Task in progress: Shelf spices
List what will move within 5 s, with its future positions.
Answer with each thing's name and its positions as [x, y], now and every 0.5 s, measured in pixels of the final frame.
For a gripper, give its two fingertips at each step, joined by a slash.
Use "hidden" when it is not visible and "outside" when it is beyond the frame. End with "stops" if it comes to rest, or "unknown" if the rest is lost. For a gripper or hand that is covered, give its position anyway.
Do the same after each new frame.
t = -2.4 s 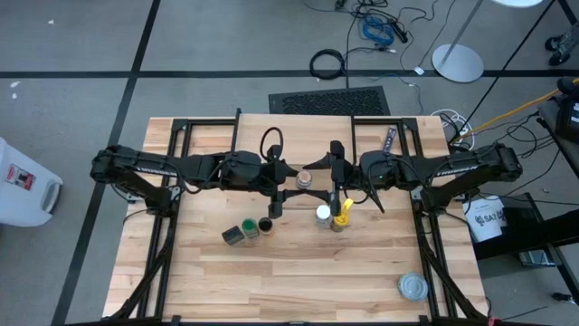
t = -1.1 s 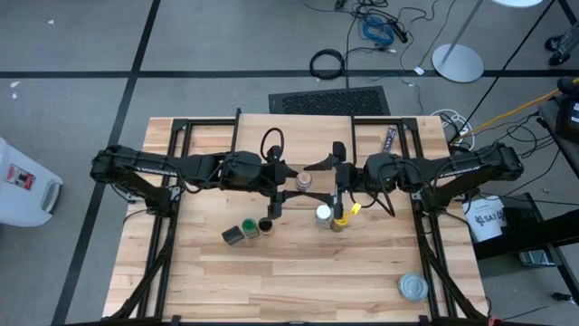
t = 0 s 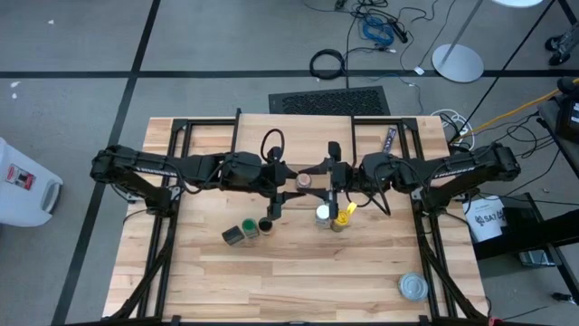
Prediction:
small pink spice jar: [304, 182] [307, 182] [321, 172] [332, 149] [340, 135] [341, 136] [341, 139] stops
robot's left gripper: [304, 178]/[305, 192] [304, 176]/[305, 193] [299, 168]/[301, 189] [290, 169]/[293, 192] [282, 172]/[283, 195] stops
robot's right gripper: [298, 188]/[299, 175] [301, 187]/[301, 175] [315, 177]/[316, 165] [328, 152]/[329, 141] [335, 135]/[337, 125] [337, 138]/[339, 129] [336, 141]/[337, 133] [335, 142]/[336, 133] [337, 142]/[338, 133] [340, 142]/[342, 133] [340, 143]/[343, 131]

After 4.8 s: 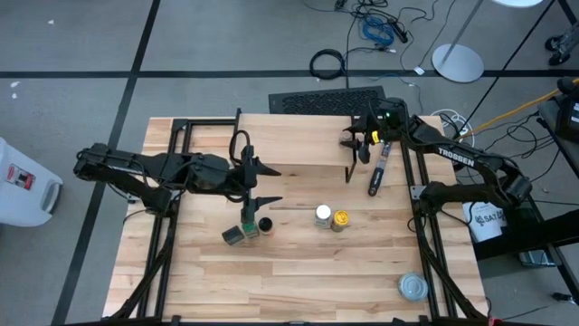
robot's left gripper: [281, 175]/[282, 198] [281, 175]/[282, 198] [277, 178]/[277, 200] [245, 184]/[251, 203] [228, 206]/[236, 222] [233, 223]/[238, 241] [229, 221]/[236, 238] [226, 224]/[233, 241] [225, 224]/[231, 240] [228, 228]/[232, 239] [228, 234]/[230, 243]
robot's right gripper: [340, 142]/[342, 131] [342, 140]/[345, 128] [351, 149]/[352, 134] [360, 196]/[353, 180] [352, 200]/[348, 184] [350, 198]/[346, 183] [350, 199]/[345, 183] [344, 200]/[340, 185] [343, 200]/[339, 185] [342, 199]/[338, 184] [339, 197]/[336, 181]

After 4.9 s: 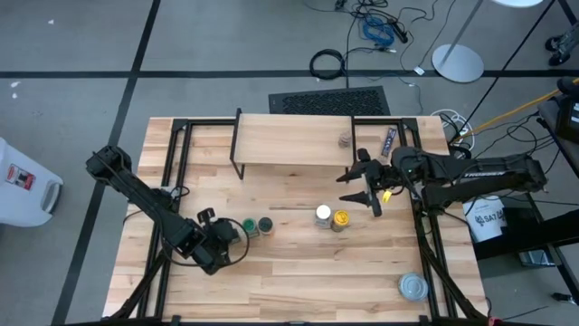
dark square spice tin: [231, 236] [233, 254] [251, 235] [269, 216] [284, 201] [287, 204] [290, 204] [291, 203] [292, 203] [292, 204] [295, 198]
robot's left gripper: [227, 233]/[230, 241] [231, 248]/[232, 258] [252, 230]/[254, 240] [273, 197]/[275, 208] [278, 194]/[279, 204] [282, 199]/[282, 209] [285, 196]/[286, 206] stops
robot's right gripper: [339, 197]/[336, 181] [333, 197]/[330, 181] [314, 204]/[312, 185] [294, 208]/[294, 186] [291, 209]/[291, 187] [289, 209]/[289, 187] [291, 210]/[290, 188] [291, 208]/[290, 190] [286, 209]/[285, 191] stops

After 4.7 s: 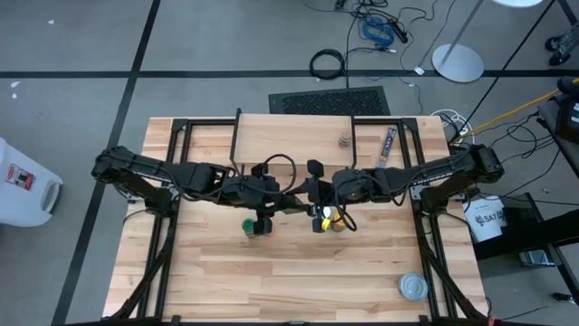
dark square spice tin: [292, 204] [296, 195] [302, 178] [322, 138] [329, 131] [326, 132] [323, 132] [324, 133] [327, 133] stops
robot's left gripper: [286, 196]/[286, 206] [285, 185]/[288, 204] [279, 180]/[283, 201] [272, 181]/[276, 203] stops
robot's right gripper: [286, 205]/[285, 195] [287, 203]/[286, 193] [301, 181]/[301, 171] [322, 131]/[324, 123] [326, 128]/[328, 120] [322, 131]/[323, 123] [321, 130]/[322, 122] [322, 131]/[324, 123] [328, 130]/[329, 123] stops

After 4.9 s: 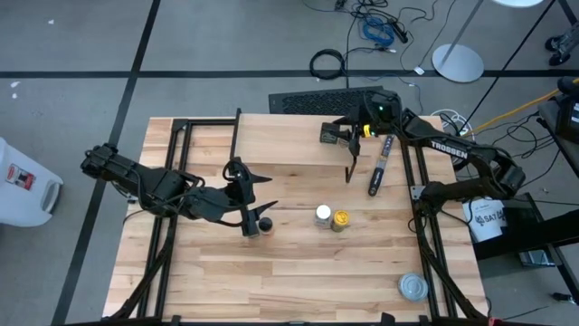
green-lidded spice jar: [251, 228] [251, 228] [251, 228] [251, 228] [251, 228] [251, 228] [251, 228] [251, 228] [248, 226] [246, 216] [253, 201]
robot's left gripper: [273, 179]/[278, 201] [272, 179]/[277, 201] [253, 192]/[258, 211] [243, 211]/[247, 228] [245, 217]/[249, 234] [246, 217]/[250, 234] [248, 216]/[253, 233] [249, 219]/[252, 233] [248, 218]/[250, 231] [244, 209]/[247, 223] [242, 186]/[245, 199]
robot's right gripper: [330, 132]/[332, 123] [337, 129]/[339, 119] [348, 163]/[346, 151] [345, 197]/[340, 185] [339, 198]/[335, 186] [336, 199]/[332, 187] [336, 203]/[332, 191] [331, 220]/[328, 208] [313, 221]/[310, 209] [298, 204]/[297, 191] [286, 188]/[285, 175]

